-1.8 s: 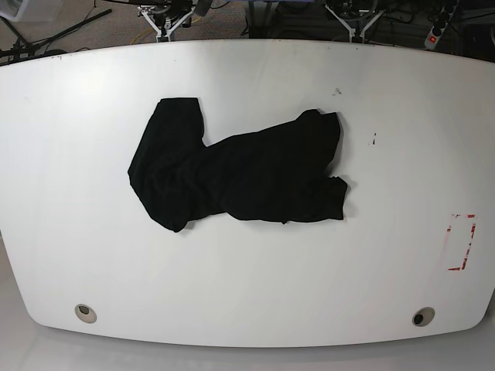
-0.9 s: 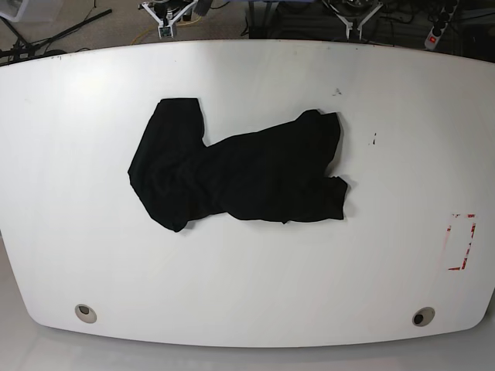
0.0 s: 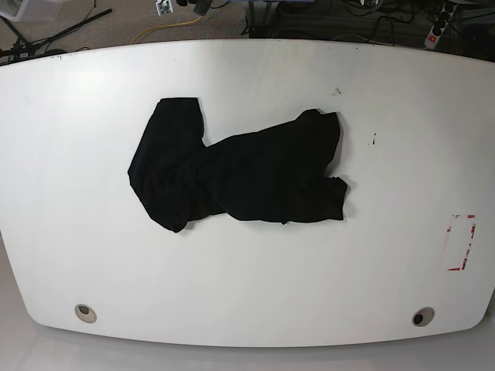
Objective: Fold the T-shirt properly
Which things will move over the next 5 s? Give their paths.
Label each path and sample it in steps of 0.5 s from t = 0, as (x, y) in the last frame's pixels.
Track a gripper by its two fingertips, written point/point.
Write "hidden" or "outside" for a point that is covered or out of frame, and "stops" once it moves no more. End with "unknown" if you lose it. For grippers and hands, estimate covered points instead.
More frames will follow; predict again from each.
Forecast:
black T-shirt: (237, 169) (237, 169) (237, 169) (237, 169) (237, 169) (238, 172) (241, 175) (244, 179) (233, 196) (208, 233) (196, 250)
robot's left gripper: outside outside (410, 17)/(378, 13) (414, 55)/(381, 52) (422, 80)/(384, 74) (426, 83)/(383, 75) (425, 80)/(383, 73) (425, 78)/(383, 71) (427, 103)/(384, 97) (391, 132)/(347, 119) (328, 173)/(286, 159)
robot's right gripper: outside outside (168, 13)/(160, 15) (167, 68)/(159, 69) (208, 111)/(180, 116) (231, 145)/(206, 146) (245, 163)/(224, 162) (237, 181)/(235, 181) (217, 220)/(215, 221) (191, 284)/(189, 286) (182, 297)/(179, 299)

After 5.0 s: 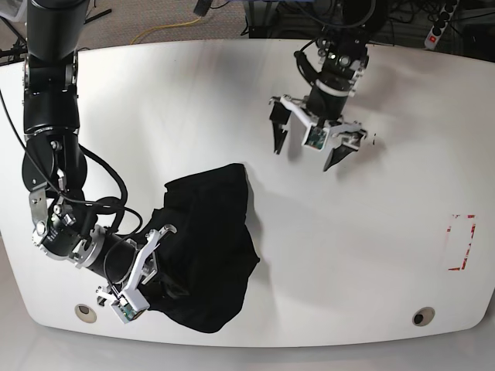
black T-shirt: (196, 250) (194, 249) (194, 249) (181, 254) (186, 262) (196, 317) (174, 278) (173, 243) (247, 221) (290, 193) (285, 190)
robot's left gripper: (328, 173)/(286, 159) (268, 198)/(231, 179) (244, 193)/(211, 171) (229, 185)/(226, 183) (302, 230)/(299, 228) (397, 309)/(393, 308) (407, 268)/(404, 266) (425, 235)/(422, 234) (474, 225)/(470, 225) (467, 221)/(463, 220) (452, 223)/(448, 222)
robot's right gripper: (182, 297)/(179, 299) (181, 298)/(179, 300) (180, 297)/(178, 299) (159, 310)/(157, 312) (128, 332)/(125, 332) outside (138, 299)/(135, 299) (182, 260)/(180, 261) (287, 216)/(285, 218) (272, 154)/(251, 180) (213, 159)/(187, 178)

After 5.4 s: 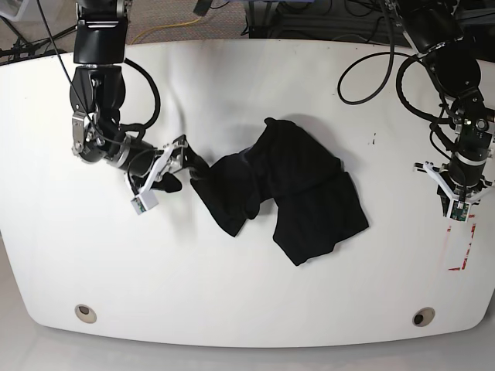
black T-shirt: (285, 190) (285, 190) (286, 190) (287, 190) (287, 190) (287, 191) (288, 191) (288, 194) (282, 245) (280, 278) (279, 251)
robot's left gripper: (452, 222)/(448, 221) (448, 218)/(445, 217) (433, 215)/(397, 204) (402, 216)/(371, 207) (386, 234)/(357, 231) (374, 230)/(349, 229) (353, 227)/(351, 227) (381, 240)/(380, 240) (423, 262)/(421, 262) (474, 309)/(473, 309) (464, 271)/(462, 270)
robot's right gripper: (202, 182)/(179, 191) (220, 182)/(195, 193) (215, 185)/(212, 186) (214, 186)/(212, 187) (215, 186)/(212, 187) (214, 186)/(212, 187) (213, 191)/(211, 193) (196, 215)/(193, 217) (152, 289)/(149, 291) outside (107, 299)/(104, 300)

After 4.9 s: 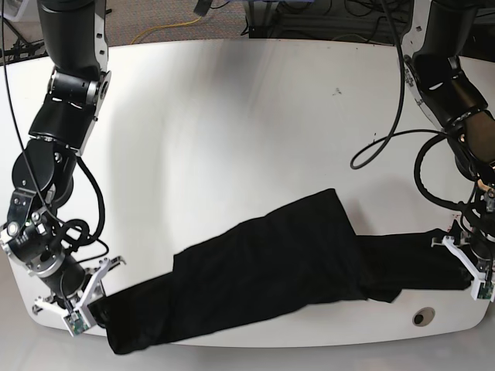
black T-shirt: (277, 272) (285, 199) (293, 141) (294, 135) (294, 135) (301, 135) (297, 134) (294, 134) (294, 134) (294, 134) (288, 135)
robot's left gripper: (473, 293)/(471, 293) (450, 216)/(449, 216) (452, 148)/(451, 147) (446, 138)/(444, 137) (450, 134)/(435, 128) (468, 138)/(453, 133) (447, 127)/(445, 126) stops
robot's right gripper: (109, 327)/(105, 329) (119, 217)/(116, 218) (132, 161)/(129, 161) (139, 151)/(136, 152) (139, 150)/(137, 150) (144, 155)/(141, 155) (152, 145)/(138, 147) (161, 119)/(140, 121) (209, 116)/(188, 121) (236, 110)/(216, 114) (230, 124)/(229, 124)

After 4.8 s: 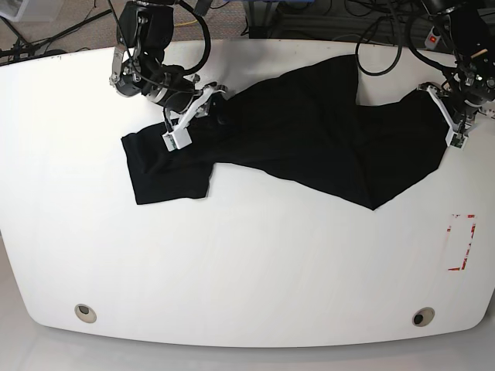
black T-shirt: (294, 134) (277, 135) (258, 140) (236, 184) (240, 260) (253, 294) (242, 233) (244, 194) (248, 182) (249, 178) (249, 178)
robot's left gripper: (446, 127)/(444, 126) (445, 132)/(443, 131) (436, 163)/(434, 163) (432, 225)/(430, 224) (453, 275)/(451, 274) (478, 307)/(476, 307) (438, 234)/(436, 233) (432, 170)/(430, 169) (427, 147)/(424, 145) (430, 139)/(410, 129) (442, 147)/(421, 137)
robot's right gripper: (232, 123)/(227, 124) (211, 117)/(210, 117) (143, 156)/(141, 156) (100, 233)/(99, 233) (64, 319)/(63, 319) (46, 337)/(45, 337) (78, 238)/(77, 238) (98, 176)/(97, 176) (102, 147)/(101, 147) (108, 145)/(95, 145) (119, 107)/(96, 104)

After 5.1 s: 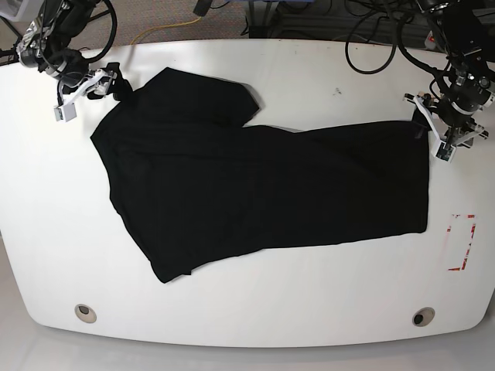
black T-shirt: (249, 178) (249, 178) (249, 178) (250, 175) (257, 166) (265, 181) (265, 183) (267, 180) (270, 178) stops
robot's left gripper: (441, 150)/(420, 141) (441, 169)/(419, 161) (419, 158)/(399, 150) (416, 156)/(396, 149) (426, 150)/(407, 142) (426, 148)/(406, 140) (425, 145)/(406, 137) (426, 145)/(406, 137) (425, 165)/(404, 155) (436, 142)/(412, 133) (436, 124)/(414, 117)
robot's right gripper: (125, 100)/(102, 97) (157, 87)/(134, 87) (182, 96)/(162, 94) (167, 84)/(167, 84) (157, 87)/(156, 87) (132, 149)/(131, 150) (131, 183)/(131, 183) (127, 189)/(107, 190) (125, 140)/(102, 146) (130, 142)/(117, 144) (132, 142)/(123, 144)

